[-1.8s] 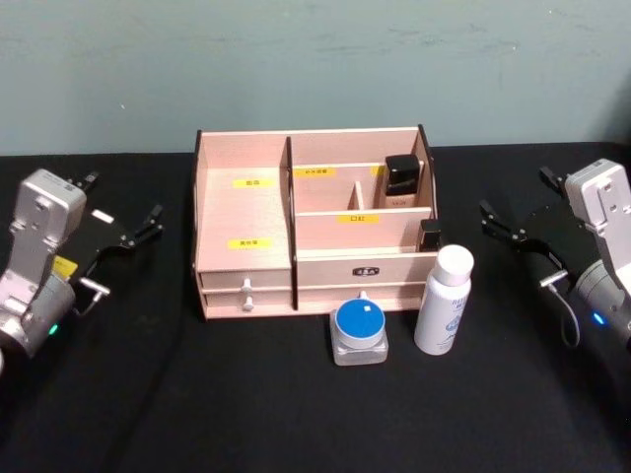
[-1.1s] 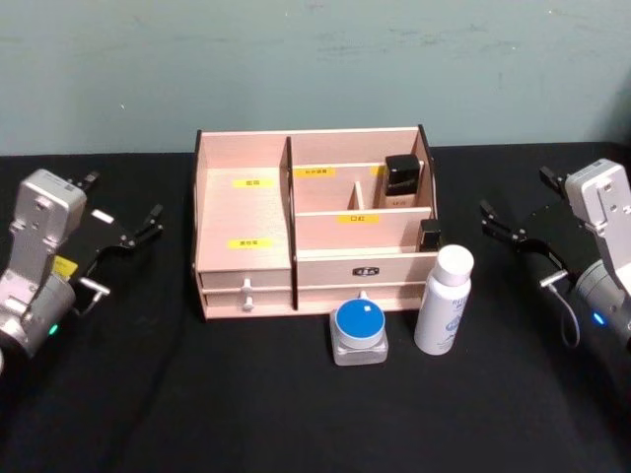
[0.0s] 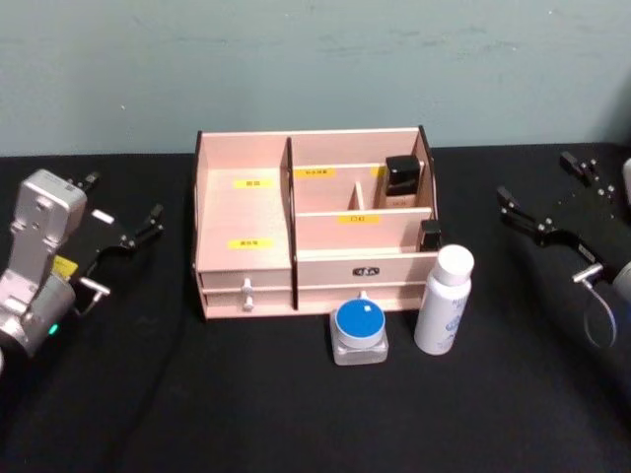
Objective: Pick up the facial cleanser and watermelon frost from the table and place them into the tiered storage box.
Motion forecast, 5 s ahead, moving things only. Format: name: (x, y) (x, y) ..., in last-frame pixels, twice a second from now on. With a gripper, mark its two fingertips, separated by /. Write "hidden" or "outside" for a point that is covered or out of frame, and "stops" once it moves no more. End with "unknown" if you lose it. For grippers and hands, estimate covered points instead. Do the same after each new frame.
robot's right gripper: (505, 192)/(564, 159) (513, 220)/(574, 175) (518, 281)/(574, 235) (495, 324)/(546, 278) (467, 324)/(515, 283) (439, 317)/(486, 278) (427, 307)/(473, 269) (421, 303)/(467, 265) (417, 300)/(463, 263) (420, 297)/(459, 265) (426, 292)/(453, 270)

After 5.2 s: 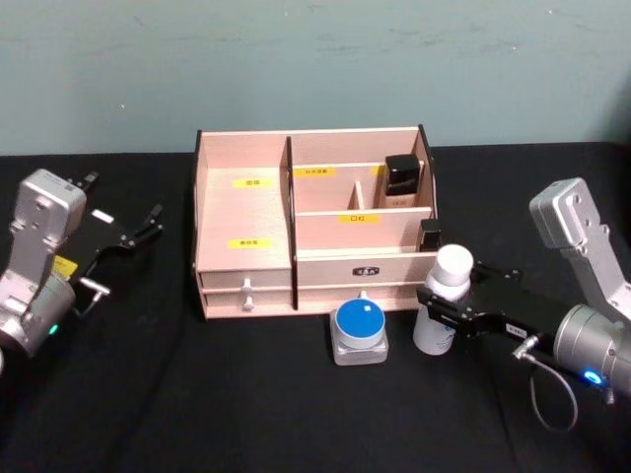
white cleanser bottle: (444, 301) (441, 268) (400, 225) (371, 182) (350, 157) (343, 152) (341, 155) (336, 173) (334, 184) stops
robot's right gripper: (425, 292)/(453, 269) (422, 261)/(450, 236) (381, 219)/(410, 192) (343, 176)/(373, 150) (326, 146)/(355, 124) (325, 140)/(353, 119) (324, 145)/(351, 124) (319, 167)/(345, 147) (318, 177)/(345, 157) (313, 180)/(349, 152) (325, 158)/(371, 123)

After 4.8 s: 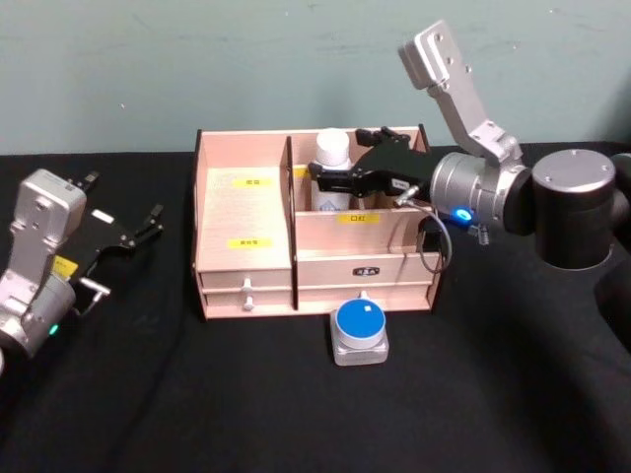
robot's right gripper: (316, 171)/(361, 137) (347, 177)/(394, 136) (394, 317)/(442, 267) (395, 389)/(439, 338) (366, 368)/(409, 318) (354, 352)/(396, 304) (347, 347)/(389, 300) (344, 341)/(386, 295) (338, 338)/(380, 294) (336, 340)/(378, 296) (339, 337)/(375, 299)

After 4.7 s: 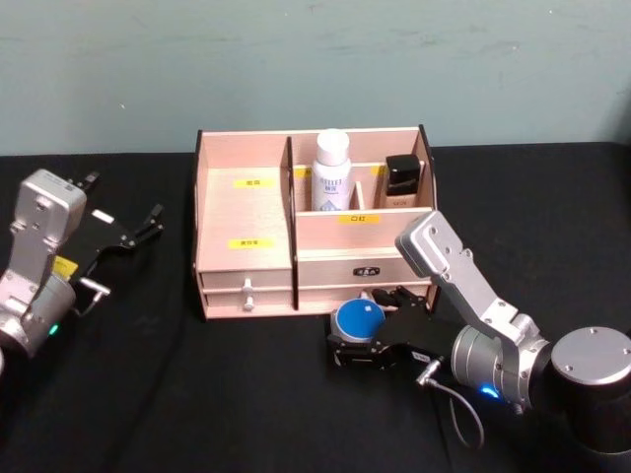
clear jar with blue lid: (359, 333) (359, 333) (359, 333) (318, 302) (277, 271) (253, 241) (248, 224) (247, 215) stops
robot's right gripper: (336, 340)/(378, 296) (341, 334)/(372, 301) (341, 334)/(371, 302) (329, 325)/(359, 290) (265, 279)/(298, 242) (230, 240)/(265, 207) (229, 214)/(264, 184) (227, 210)/(262, 181) (230, 212)/(265, 185) (226, 215)/(269, 182) (233, 184)/(286, 148)

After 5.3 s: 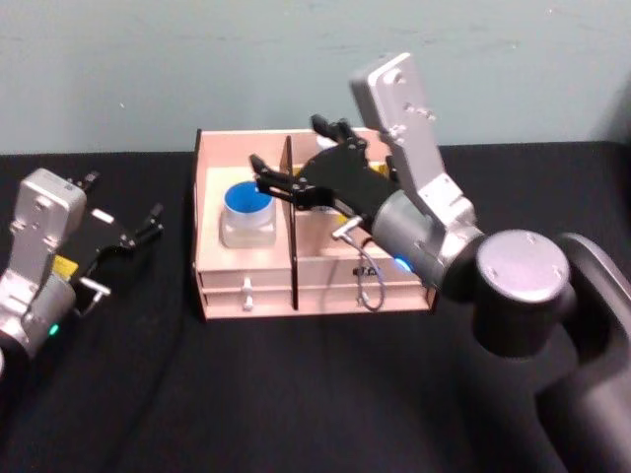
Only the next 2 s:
robot's right gripper: (259, 163)/(317, 125) (406, 106)/(478, 85) (463, 148)/(531, 136) (458, 172)/(524, 160) (459, 169)/(524, 157)

